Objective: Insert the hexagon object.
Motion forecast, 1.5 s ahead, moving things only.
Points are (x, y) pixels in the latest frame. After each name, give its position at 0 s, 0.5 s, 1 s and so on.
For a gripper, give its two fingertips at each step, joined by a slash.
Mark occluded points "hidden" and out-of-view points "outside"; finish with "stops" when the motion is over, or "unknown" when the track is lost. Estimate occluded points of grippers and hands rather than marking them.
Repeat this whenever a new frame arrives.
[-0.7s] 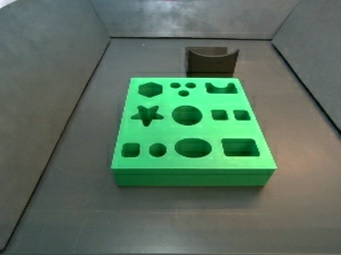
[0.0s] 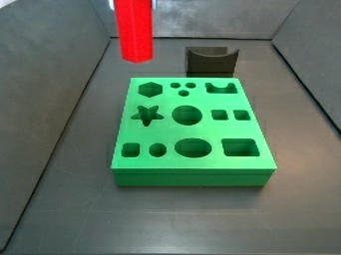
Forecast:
red hexagonal peg: (134, 22) (142, 43) (150, 64) (151, 66)
robot gripper: (112, 10)/(155, 10) (125, 38)/(159, 38) (135, 59)/(165, 59) (135, 61)/(166, 61)

